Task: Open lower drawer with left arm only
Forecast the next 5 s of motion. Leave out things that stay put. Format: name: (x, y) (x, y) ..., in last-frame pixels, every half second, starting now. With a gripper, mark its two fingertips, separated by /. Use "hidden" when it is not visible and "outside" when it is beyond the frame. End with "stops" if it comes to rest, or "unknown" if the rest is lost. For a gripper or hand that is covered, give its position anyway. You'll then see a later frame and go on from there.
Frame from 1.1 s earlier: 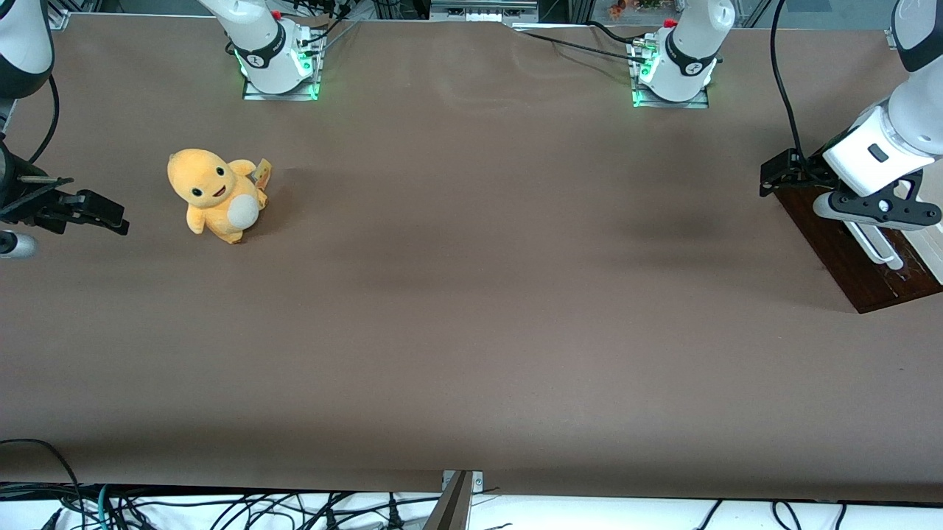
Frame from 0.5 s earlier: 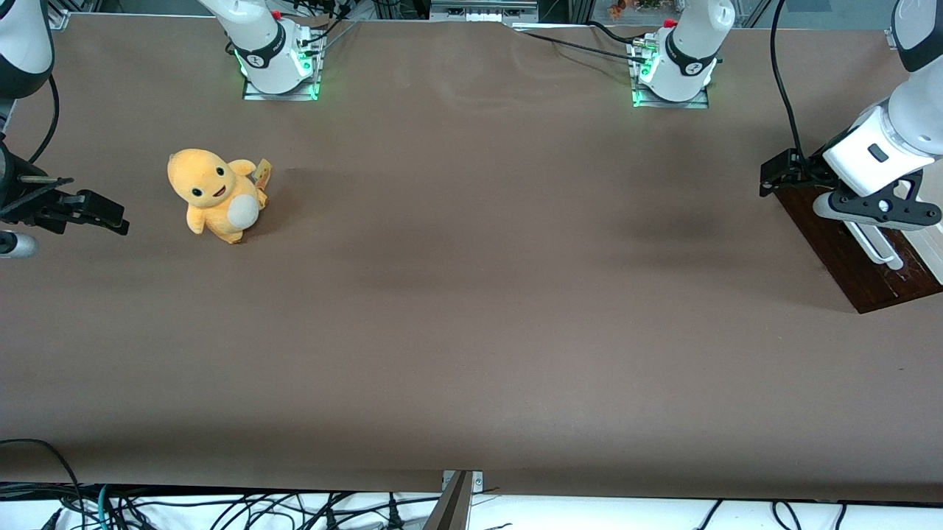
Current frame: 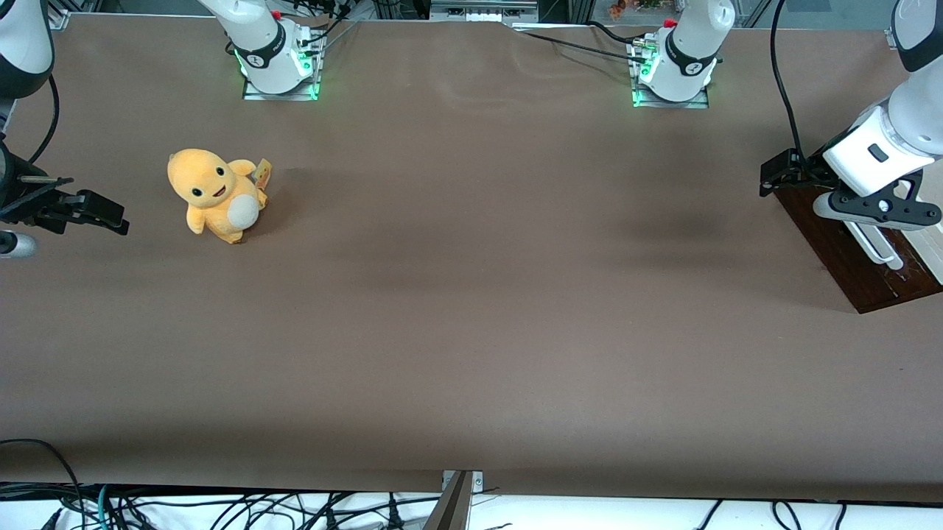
gripper: (763, 191)/(820, 201) (763, 191)/(820, 201) (763, 191)/(820, 201) (758, 193)/(814, 201) (743, 206)/(798, 205) (750, 213)/(804, 206) (767, 229)/(821, 220) (795, 236)/(846, 227) (815, 242)/(860, 237) (839, 245)/(881, 241) (859, 242)/(883, 239)

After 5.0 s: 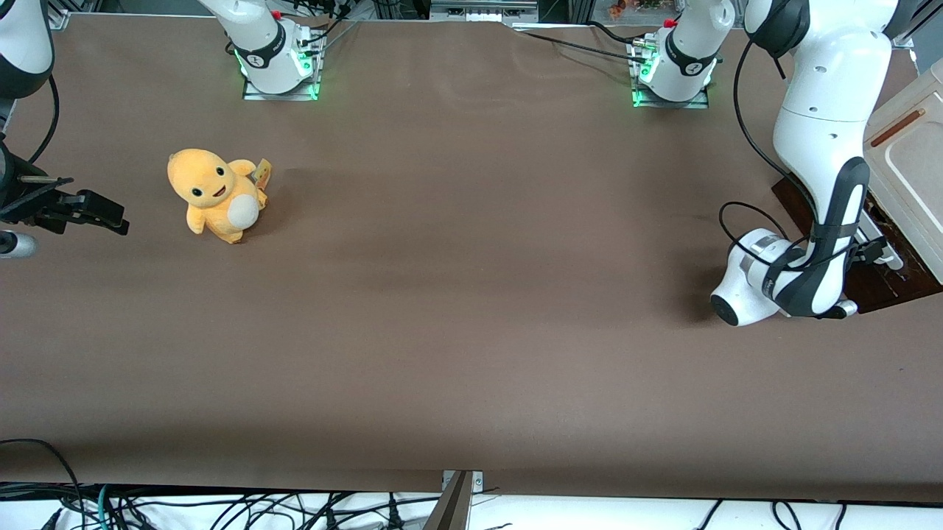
dark wooden drawer with white handle: (900, 222) (900, 222) (899, 222) (887, 227) (872, 233) (864, 235) (862, 237) stops
gripper: (858, 242)/(884, 239) (864, 242)/(874, 240) (863, 243)/(872, 241) (850, 250)/(859, 248) (833, 254)/(842, 252) (824, 257)/(833, 256) (823, 258)/(832, 256) (812, 260)/(823, 258) (781, 267)/(823, 259) (713, 276)/(761, 259) (738, 283)/(789, 274)

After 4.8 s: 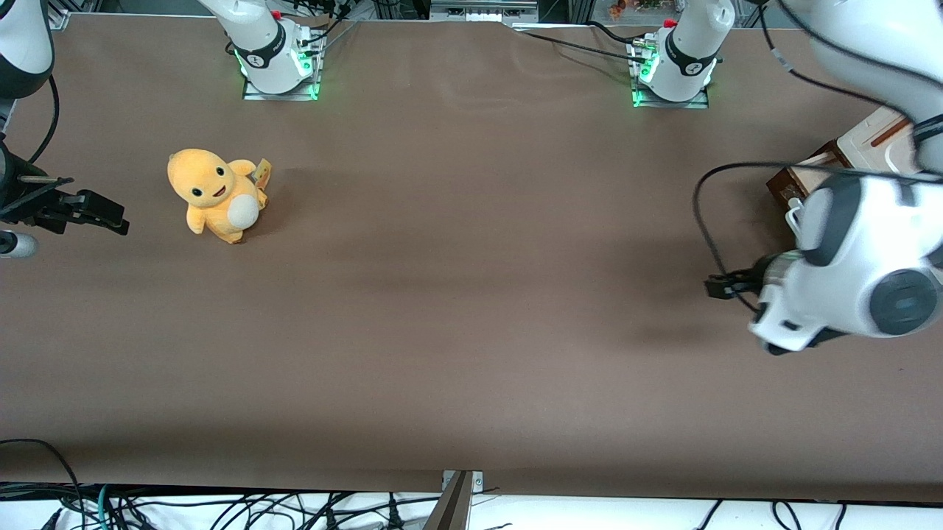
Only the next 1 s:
gripper: (713, 279)/(762, 263) (771, 262)/(825, 263) (790, 187)/(849, 192)

